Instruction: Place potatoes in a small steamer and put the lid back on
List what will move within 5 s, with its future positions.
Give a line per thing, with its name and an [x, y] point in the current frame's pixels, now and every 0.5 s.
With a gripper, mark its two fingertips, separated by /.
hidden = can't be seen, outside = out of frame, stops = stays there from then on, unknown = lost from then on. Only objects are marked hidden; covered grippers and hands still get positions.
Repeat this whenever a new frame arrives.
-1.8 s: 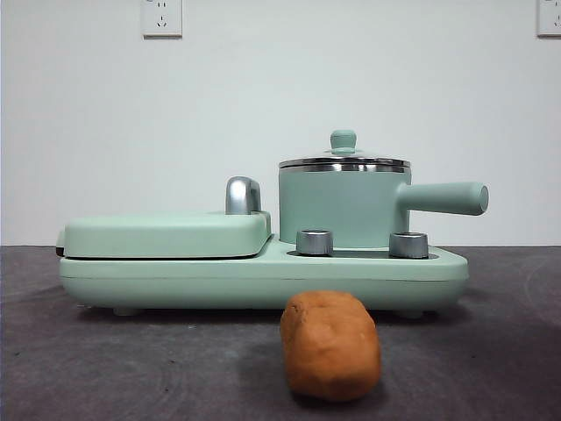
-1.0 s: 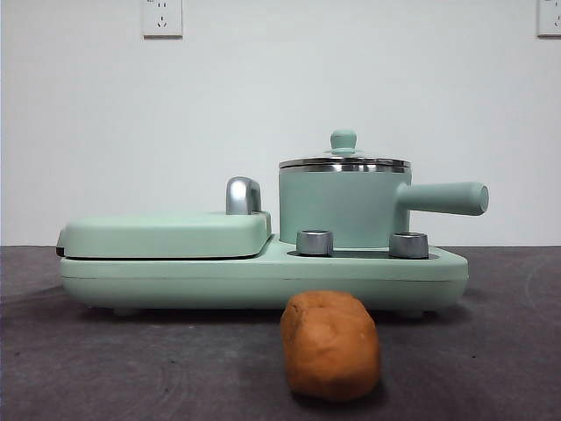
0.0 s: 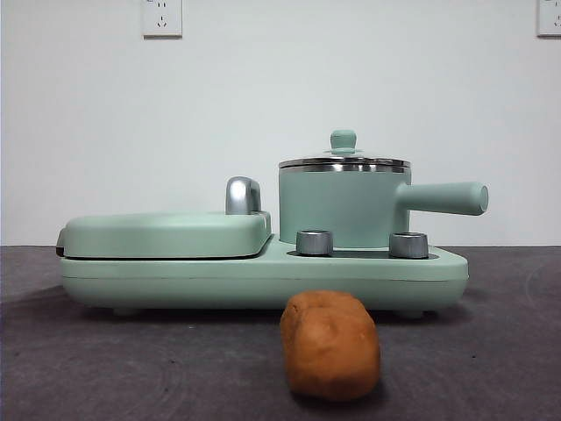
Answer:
left gripper: outside outside outside outside [294, 79]/[345, 50] [314, 110]/[364, 93] [323, 143]/[371, 134] [330, 145]/[372, 141] [335, 143]/[366, 141] [337, 143]/[359, 142] [337, 143]/[357, 143]

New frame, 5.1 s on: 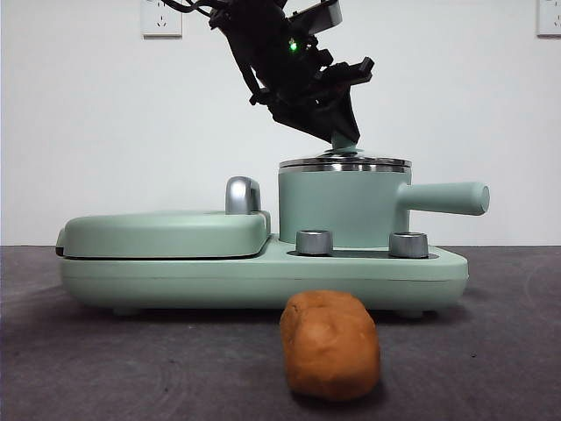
glass lid with green knob: [345, 156] [327, 79] [247, 39] [191, 24] [174, 28] [154, 33] [152, 35] [151, 37] [156, 36] [198, 53] [280, 102]
orange-brown potato: [330, 346] [330, 346] [330, 346] [331, 345] [331, 345] [305, 181] [334, 107] hidden hidden hidden hidden
left gripper: [337, 143]/[357, 143] [316, 59]/[338, 54] [240, 13]/[265, 11] outside outside [146, 11]/[167, 11] [146, 12]/[168, 11] [144, 14]/[167, 13] [149, 12]/[172, 11] [189, 28]/[213, 26] [269, 80]/[292, 77]
right gripper: outside outside [416, 37]/[498, 105] [322, 196]/[417, 227] [296, 321]/[367, 311] [275, 174]/[334, 169] [316, 103]/[356, 98] [324, 163]/[368, 160] [341, 137]/[396, 143] [475, 45]/[508, 68] outside

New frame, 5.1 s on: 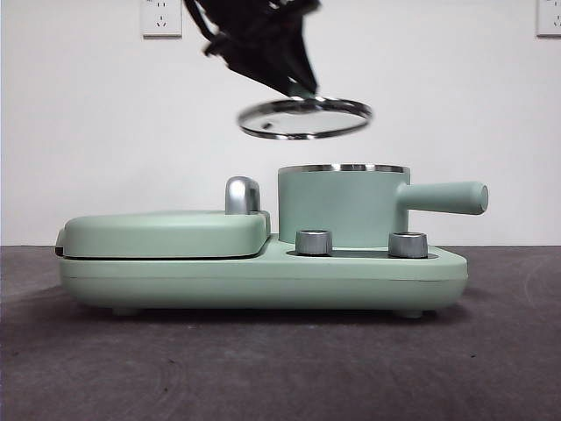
glass lid with green knob: [305, 117] [346, 146] [345, 149] [345, 154] stops
left gripper: [294, 96]/[316, 93] [336, 128]/[357, 126] [335, 133]/[355, 131] [335, 140]/[356, 140] [320, 122]/[349, 116] [288, 77]/[334, 60] outside outside outside outside outside

